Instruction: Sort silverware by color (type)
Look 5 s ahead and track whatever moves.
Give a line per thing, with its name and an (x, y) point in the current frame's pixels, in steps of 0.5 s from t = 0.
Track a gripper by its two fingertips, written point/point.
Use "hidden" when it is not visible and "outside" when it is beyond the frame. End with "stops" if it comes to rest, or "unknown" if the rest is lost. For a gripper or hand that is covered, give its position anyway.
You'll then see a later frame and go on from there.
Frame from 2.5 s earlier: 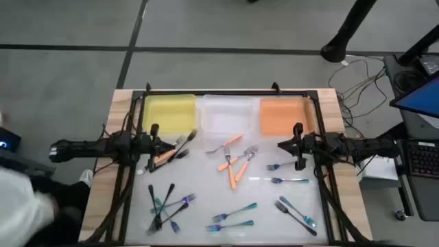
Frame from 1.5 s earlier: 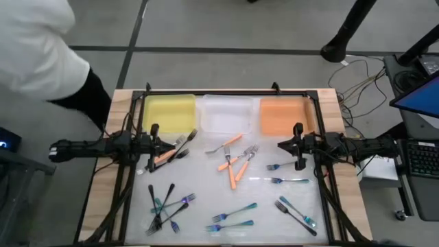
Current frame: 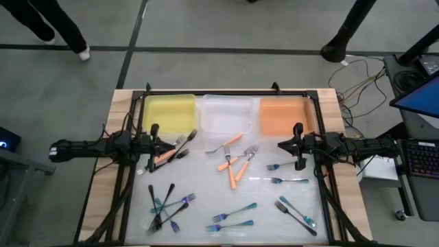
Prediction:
robot's right gripper: (276, 147)/(276, 147) (276, 147)/(276, 146) (278, 143)/(278, 143) (278, 138)/(278, 137) (275, 138)/(275, 137) (284, 143)/(284, 142) (288, 162)/(290, 157) (286, 164)/(287, 161) (283, 167)/(284, 162) (282, 165)/(283, 163) (284, 163)/(284, 162)

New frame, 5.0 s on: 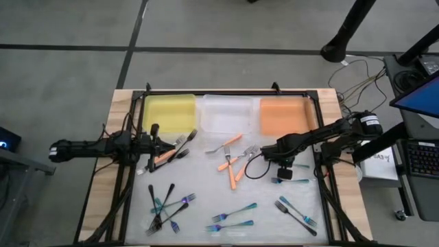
iridescent blue fork: (289, 164) (288, 152) hidden (297, 116) (291, 117) stops
robot's right gripper: (284, 163)/(284, 162) (283, 140)/(283, 140) (290, 114)/(290, 114) (292, 113)/(293, 110) (270, 140)/(271, 138) (259, 158)/(257, 155) (251, 167)/(249, 164) (247, 167)/(245, 164) (244, 166)/(242, 164) (244, 168)/(242, 165) (247, 167)/(247, 166)

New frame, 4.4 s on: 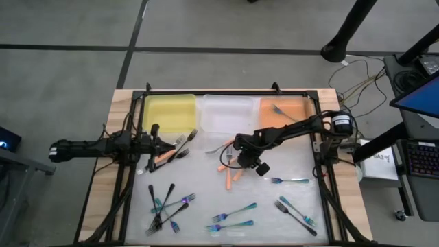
orange-handled fork: (246, 163) (249, 164) (244, 150) (222, 117) (228, 108) (229, 112) stops
robot's right gripper: (245, 168)/(242, 165) (245, 167)/(244, 166) (238, 155)/(237, 154) (219, 117)/(219, 116) (226, 108)/(225, 105) (228, 107)/(228, 104) (244, 138)/(244, 137) (264, 166)/(264, 163) (282, 172)/(282, 168) (287, 182)/(287, 178) (287, 181)/(286, 177)

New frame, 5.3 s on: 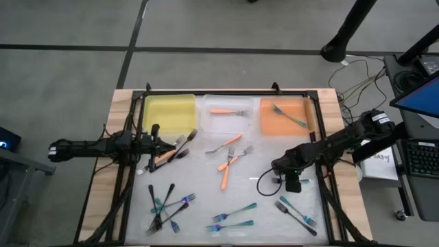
iridescent blue fork: (290, 180) (289, 182) (289, 182) (289, 182) (289, 182) (289, 182) (287, 176) (283, 151) (284, 126) (284, 123) (285, 120)
robot's right gripper: (288, 181)/(288, 177) (288, 183)/(288, 179) (287, 183)/(287, 180) (288, 188)/(288, 184) (286, 186)/(286, 182) (285, 182)/(285, 180) (280, 180)/(280, 180) (277, 154)/(277, 154) (285, 114)/(285, 114) (288, 110)/(289, 109) (283, 110)/(285, 107)

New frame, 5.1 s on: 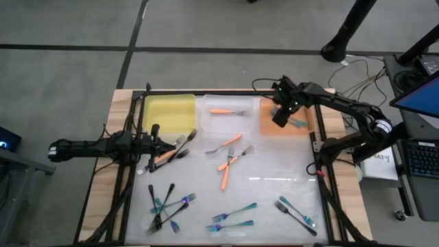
orange-handled fork: (227, 169) (227, 169) (227, 169) (227, 169) (227, 169) (227, 169) (227, 169) (227, 169) (227, 169) (228, 162) (226, 138)
robot's right gripper: (278, 115)/(279, 113) (254, 143)/(253, 140) (241, 161)/(239, 158) (232, 164)/(230, 162) (235, 178)/(232, 176) (233, 180)/(228, 179) (228, 181)/(224, 179) (227, 181)/(223, 180) (225, 180)/(223, 179) (222, 172)/(221, 171) (218, 142)/(217, 140)

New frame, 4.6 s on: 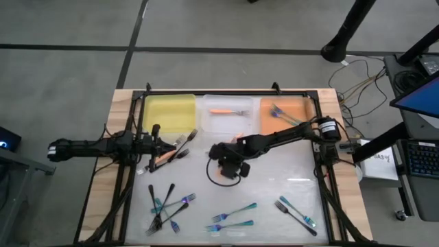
orange-handled fork: (228, 160) (226, 132) (226, 115) stops
robot's right gripper: (221, 166)/(219, 165) (217, 136)/(216, 135) (216, 114)/(215, 112) (218, 113)/(217, 109) (231, 118)/(231, 113) (250, 141)/(250, 136) (274, 174)/(275, 170) (289, 198)/(290, 194) (291, 212)/(293, 206) stops

